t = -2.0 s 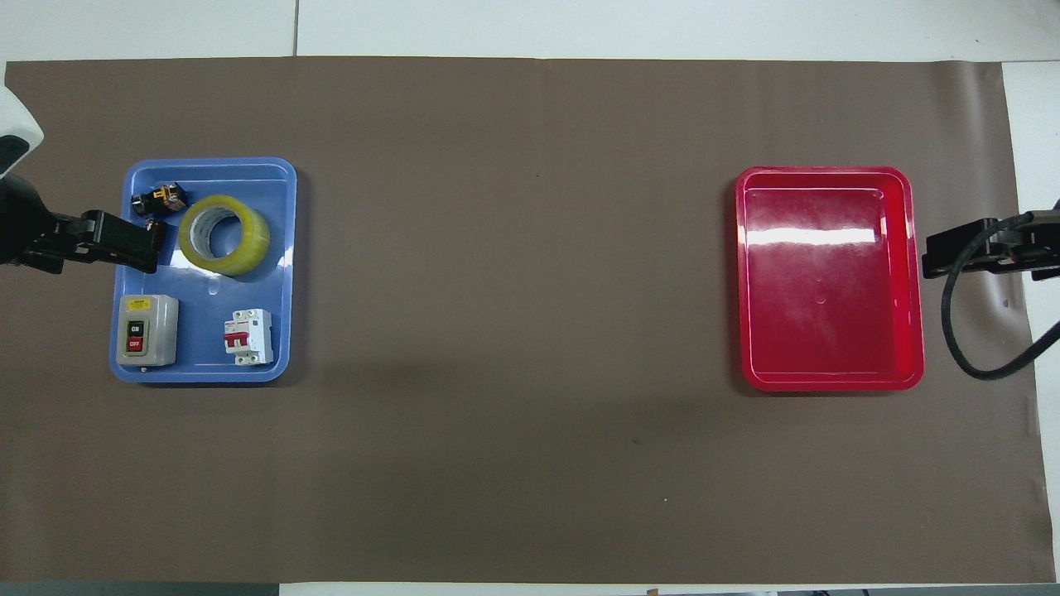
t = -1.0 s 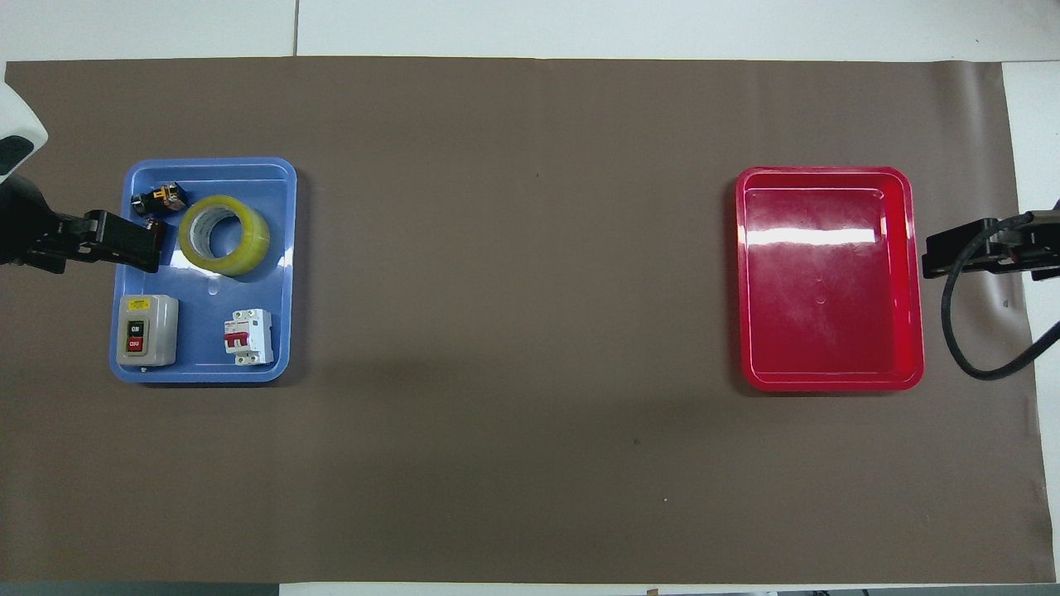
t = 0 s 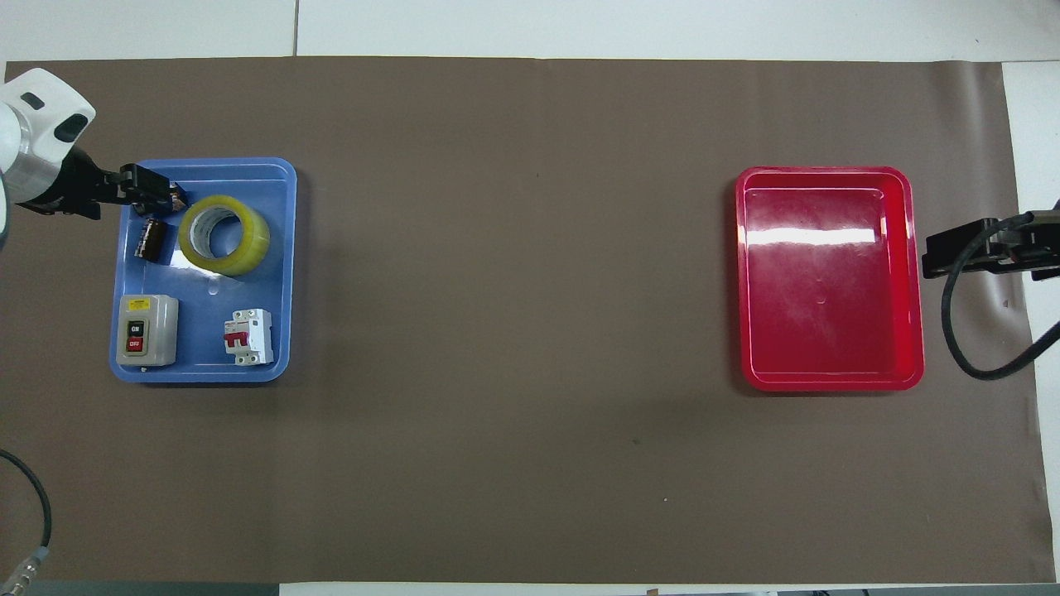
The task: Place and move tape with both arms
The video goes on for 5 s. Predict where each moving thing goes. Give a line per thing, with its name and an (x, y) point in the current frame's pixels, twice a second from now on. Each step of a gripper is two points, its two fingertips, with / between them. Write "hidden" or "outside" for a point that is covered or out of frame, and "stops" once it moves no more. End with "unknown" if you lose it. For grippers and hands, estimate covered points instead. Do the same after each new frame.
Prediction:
yellow tape roll: (224, 235) (224, 235) (224, 235) (227, 235) (220, 220) (366, 203) (495, 232) (510, 253) stops
robot's left gripper: (162, 201)/(94, 209) (197, 225)/(137, 233) (208, 230)/(160, 238) (204, 237)/(180, 241) (189, 224)/(175, 227) (358, 212)/(344, 219) (482, 253)/(469, 258) (493, 265)/(478, 272) (393, 209)/(330, 240) (160, 252)/(75, 267) (156, 282)/(68, 287)
robot's right gripper: (1036, 267)/(932, 266) (1036, 267)/(932, 266) (1036, 267)/(932, 266) (1036, 267)/(932, 266) (1036, 267)/(932, 266) (1036, 267)/(932, 266) (1036, 267)/(932, 266) (1036, 267)/(932, 266) (1029, 268)/(928, 266) (1000, 265)/(905, 262) (782, 225)/(700, 238)

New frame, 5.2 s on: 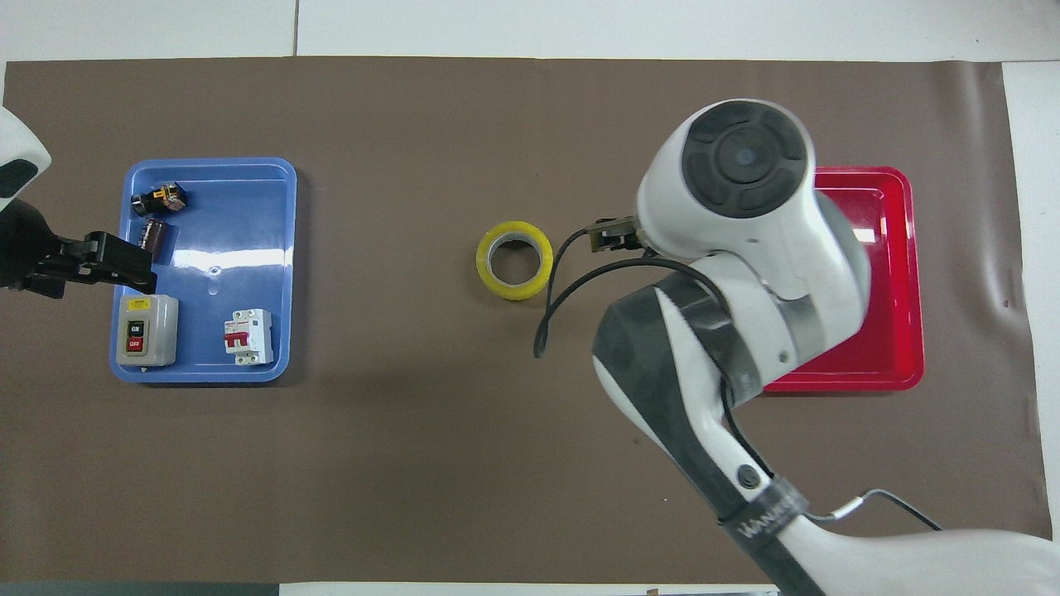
yellow tape roll: (515, 260) (515, 260) (515, 260) (515, 260) (523, 264) (620, 249) (785, 221) (825, 264) (825, 277) stops
robot's left gripper: (146, 282)/(58, 287) (146, 275)/(58, 279) (147, 275)/(59, 279) (141, 257)/(52, 261) stops
robot's right gripper: (680, 234)/(608, 244) (586, 228)/(525, 231) (568, 252)/(511, 262) (571, 257)/(517, 272) (557, 262)/(542, 266) (632, 233)/(617, 234) (841, 221)/(825, 224) (861, 264)/(847, 267) (857, 274)/(843, 277) (859, 273)/(845, 275) (863, 271)/(836, 275)

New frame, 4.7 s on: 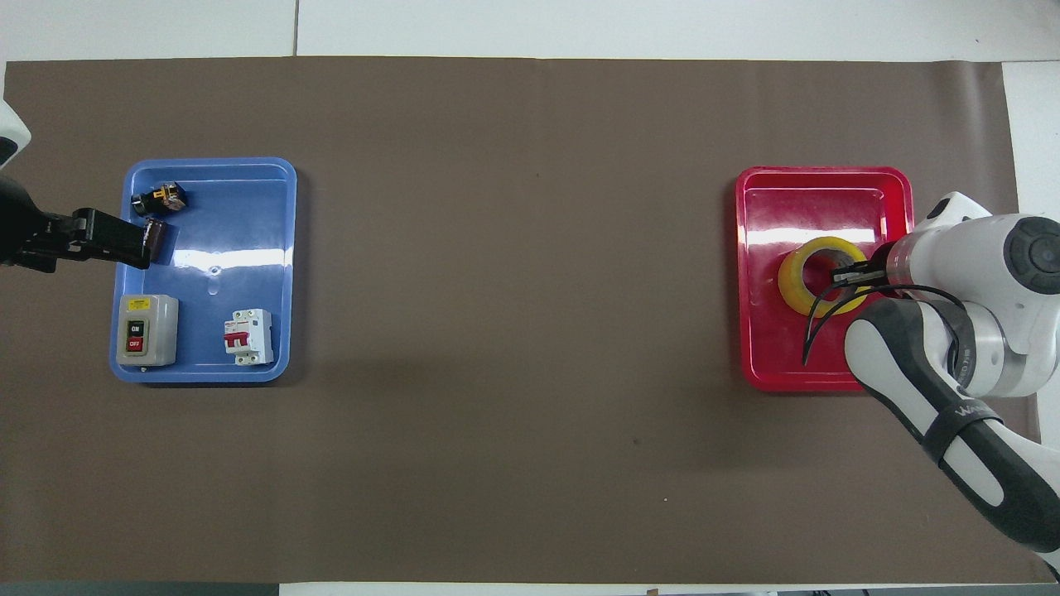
robot's right gripper: (857, 273)/(843, 275) (879, 262)/(832, 267) (952, 212)/(870, 212) (1058, 230)/(950, 227) (1037, 255)/(932, 252) (1033, 281)/(929, 279) (1032, 280)/(928, 278) (1046, 273)/(940, 278) stops

